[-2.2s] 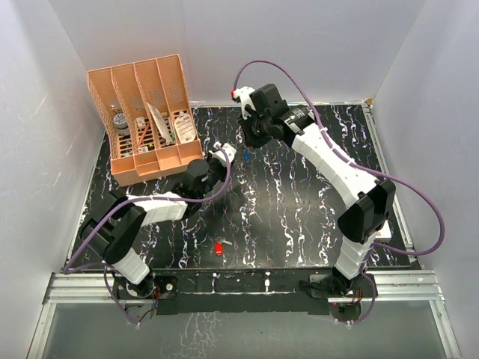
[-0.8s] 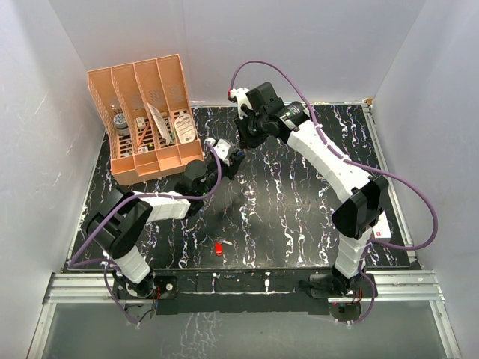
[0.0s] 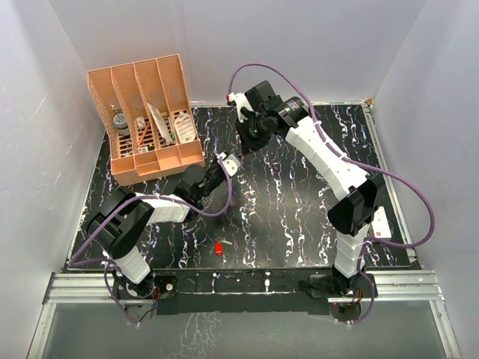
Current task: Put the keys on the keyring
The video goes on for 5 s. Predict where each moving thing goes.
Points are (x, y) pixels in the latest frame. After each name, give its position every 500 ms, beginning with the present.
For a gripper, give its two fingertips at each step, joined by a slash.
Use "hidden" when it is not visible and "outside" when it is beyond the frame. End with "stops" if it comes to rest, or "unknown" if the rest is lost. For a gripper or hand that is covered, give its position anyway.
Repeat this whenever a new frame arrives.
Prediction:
key with blue tag: hidden hidden (237, 157) (239, 148) (241, 141) (242, 144) hidden hidden (243, 145) (242, 148) (241, 150)
robot's left gripper: (241, 152)/(242, 153) (240, 158)/(241, 159) (239, 157)/(240, 158) (242, 141)/(244, 142) (246, 148)/(247, 148) (248, 151)/(249, 151) (249, 151)/(250, 152) (250, 152)/(251, 152) (247, 148)/(248, 149) (240, 146)/(242, 148) (230, 150)/(233, 152)
robot's right gripper: (243, 153)/(244, 153) (241, 159)/(244, 157) (238, 143)/(247, 139) (242, 145)/(251, 141) (246, 137)/(253, 132) (243, 140)/(250, 136) (242, 142)/(248, 138) (244, 138)/(245, 137) (245, 137)/(246, 136) (243, 139)/(244, 139) (243, 141)/(244, 141)

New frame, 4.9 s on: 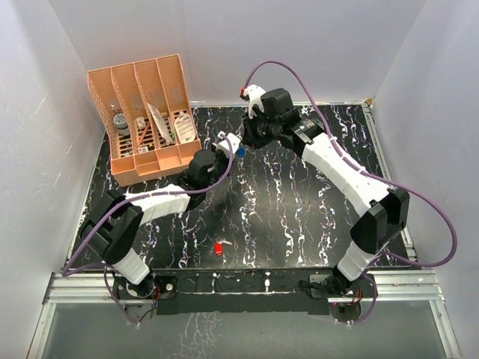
metal keyring holder with red handle: (237, 149) (237, 149) (237, 150) (238, 151) (238, 151) (239, 153) (238, 153) (235, 150) (227, 147) (216, 144) (214, 154)
key with blue tag: (241, 150) (240, 150) (242, 152) (244, 152) (243, 152) (241, 151) hidden hidden (218, 138) (203, 132) (200, 141)
robot's left gripper: (231, 150)/(234, 152) (231, 152)/(232, 152) (223, 151)/(236, 160) (231, 150)/(245, 160) (237, 146)/(247, 153) (242, 146)/(243, 147) (242, 146)/(243, 147) (237, 152)/(238, 153) (226, 139)/(228, 139) (210, 131)/(211, 131) (209, 142)/(210, 142)
robot's right gripper: (243, 141)/(244, 141) (241, 143)/(242, 143) (245, 143)/(245, 142) (244, 142)/(245, 141) (242, 144)/(243, 143) (243, 145)/(244, 145) (244, 145)/(245, 145) (240, 130)/(246, 127) (262, 142)/(271, 140) (261, 150)/(271, 148) (256, 161)/(263, 158)

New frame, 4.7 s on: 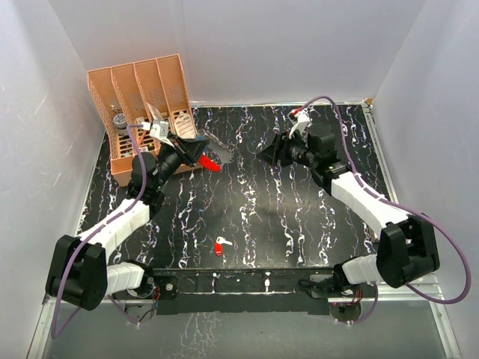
metal keyring holder with red handle: (213, 151) (214, 156) (214, 157) (213, 158) (212, 158) (210, 158) stops
robot's left gripper: (208, 139)/(209, 140) (208, 143)/(209, 144) (207, 144)/(208, 144) (206, 145)/(207, 145) (206, 144)/(207, 145) (204, 144)/(205, 144) (203, 146)/(204, 146) stops
robot's right gripper: (258, 154)/(266, 152) (253, 164)/(261, 161) (247, 168)/(254, 164) (246, 177)/(254, 173) (245, 182)/(252, 178) (229, 214)/(236, 207) (230, 232)/(236, 224) (234, 237)/(240, 229) (228, 234)/(232, 224) (228, 241)/(230, 231) (222, 240)/(223, 235)

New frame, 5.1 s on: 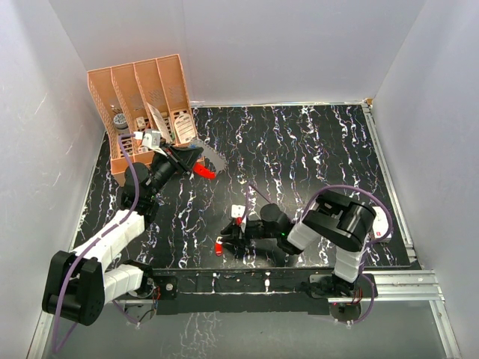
key with red tag: (221, 245) (221, 245) (221, 245) (221, 243) (219, 232) hidden (222, 189) (224, 178) stops
robot's right gripper: (219, 239)/(220, 234) (216, 242)/(216, 237) (215, 241)/(215, 239) (215, 238)/(215, 237) (215, 222)/(215, 221) (215, 199)/(216, 199) (224, 182)/(224, 181) (225, 172)/(226, 171) stops

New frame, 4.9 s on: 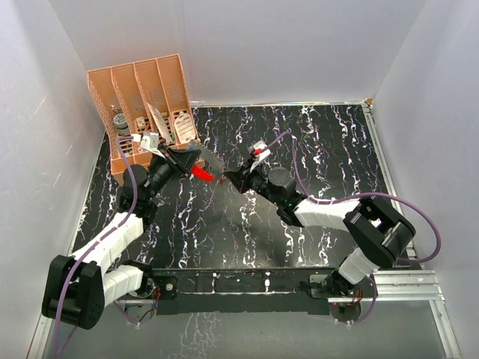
key with red tag: (223, 178) (224, 177) (224, 175) (225, 176) (225, 175) (225, 174) (227, 173) (229, 173) (232, 172) (235, 172) (231, 179)
robot's right gripper: (225, 171)/(225, 171) (225, 170)/(225, 170) (226, 169)/(226, 168) (226, 169)/(227, 169) (227, 169)/(228, 168) (226, 167)/(227, 167) (228, 166)/(229, 166) (231, 162)/(232, 162) (231, 161)/(232, 160) (236, 166)/(236, 165) (233, 174)/(233, 173)

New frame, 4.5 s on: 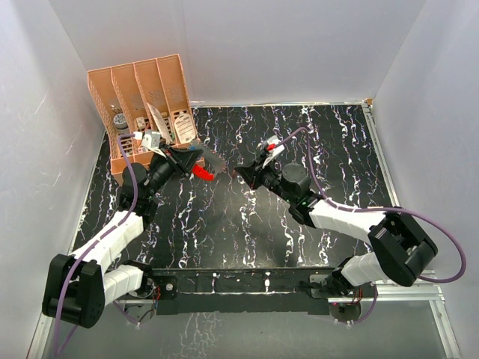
key with red tag: (235, 172) (231, 179) (226, 186) (226, 183) (227, 179) (228, 178) stops
robot's right gripper: (236, 167)/(236, 166) (232, 174)/(233, 173) (227, 181)/(228, 180) (226, 175)/(226, 175) (228, 172)/(229, 172) stops

